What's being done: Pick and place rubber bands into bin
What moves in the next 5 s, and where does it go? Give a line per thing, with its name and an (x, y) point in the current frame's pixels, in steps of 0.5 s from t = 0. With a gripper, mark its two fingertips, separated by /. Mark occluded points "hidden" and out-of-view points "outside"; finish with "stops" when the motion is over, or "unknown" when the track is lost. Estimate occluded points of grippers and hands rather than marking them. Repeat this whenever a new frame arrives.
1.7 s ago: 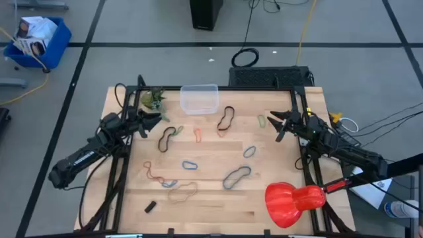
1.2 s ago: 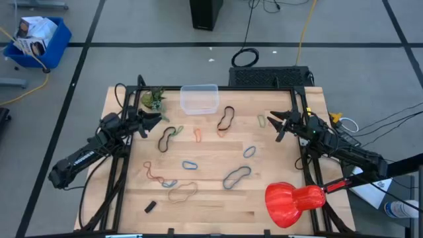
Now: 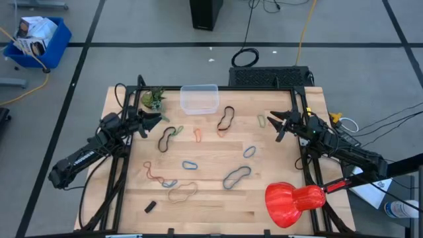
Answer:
robot's left gripper: (162, 115)/(162, 118) (162, 115)/(162, 118) (162, 115)/(162, 118) (161, 114)/(162, 118) (161, 114)/(162, 118) (158, 117)/(161, 120) (158, 128)/(164, 131) (161, 128)/(167, 131) (161, 128)/(167, 132) (160, 131)/(166, 135) (161, 133)/(166, 136)
robot's right gripper: (267, 119)/(270, 114) (268, 118)/(270, 114) (270, 114)/(273, 110) (271, 112)/(275, 109) (274, 108)/(278, 106) stops

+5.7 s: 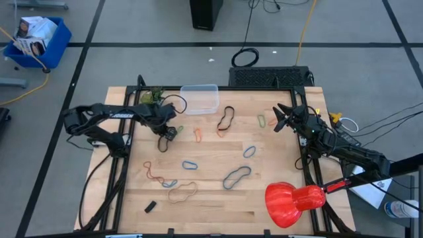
black rubber band: (166, 139) (174, 120) (177, 108) (184, 107) (191, 105) (198, 103) stops
robot's left gripper: (165, 134)/(165, 134) (173, 115)/(173, 115) (177, 98)/(177, 98) (190, 87)/(191, 87) (196, 85)/(197, 86) (199, 98)/(199, 98) (199, 98)/(200, 99) (198, 97)/(200, 99) (192, 88)/(196, 93) (173, 93)/(176, 98) (173, 113)/(177, 118)

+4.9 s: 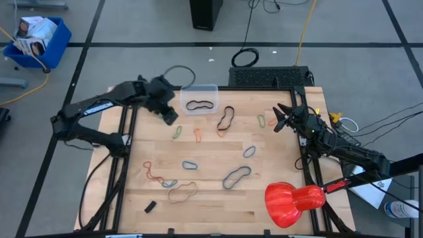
green rubber band: (177, 132) (177, 132) (177, 132) (177, 132) (177, 132) (177, 132) hidden hidden hidden (185, 102) (188, 93)
robot's left gripper: (171, 110)/(175, 115) (171, 124)/(176, 129) (173, 129)/(178, 132) (175, 130)/(180, 133) (175, 129)/(180, 132) (174, 131)/(179, 134) (173, 133)/(178, 136) (174, 135)/(176, 136) (177, 135)/(177, 135) (184, 110)/(184, 110) (184, 98)/(185, 98)

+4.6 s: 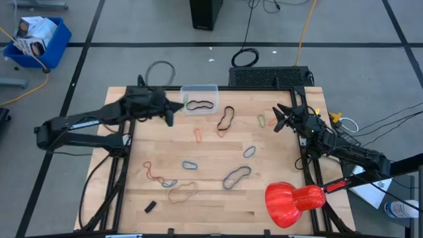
green rubber band: (185, 102) (189, 91) hidden hidden hidden hidden (201, 104) (201, 104) hidden hidden (201, 104)
robot's left gripper: (184, 105)/(184, 105) (186, 95)/(186, 95) (193, 89)/(193, 89) (199, 104)/(199, 104) (201, 103)/(201, 103) (199, 100)/(203, 104) (199, 86)/(202, 94) (194, 96)/(194, 105) (199, 122)/(195, 131) (202, 130)/(198, 137) (201, 131)/(197, 138)

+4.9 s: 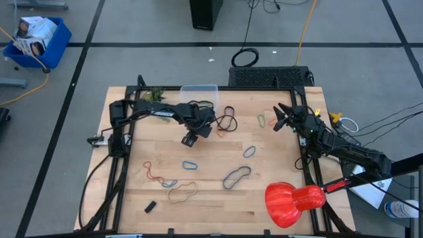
orange rubber band: (198, 135) (197, 135) (197, 135) (196, 128) (194, 112) (192, 101) hidden hidden hidden hidden hidden
robot's left gripper: (200, 131)/(196, 138) (201, 133)/(198, 139) (199, 137)/(199, 137) (196, 131)/(196, 131) (192, 109)/(192, 109) (193, 91)/(193, 91) (200, 87)/(200, 87) (201, 100)/(201, 100) (201, 100)/(201, 100) (199, 98)/(203, 102) (198, 75)/(203, 81)

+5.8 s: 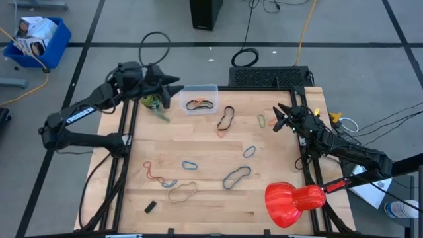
robot's left gripper: (179, 79)/(183, 86) (172, 95)/(176, 102) (170, 103)/(172, 109) (169, 102)/(172, 109) (170, 105)/(172, 112) stops
robot's right gripper: (273, 109)/(278, 106) (273, 109)/(278, 106) (272, 109)/(276, 105) (263, 99)/(267, 95) (241, 103)/(245, 99) (234, 106)/(237, 102) (230, 108)/(233, 104) (231, 107)/(235, 103) (231, 109)/(235, 106) (232, 110)/(234, 108) (233, 109)/(233, 109)

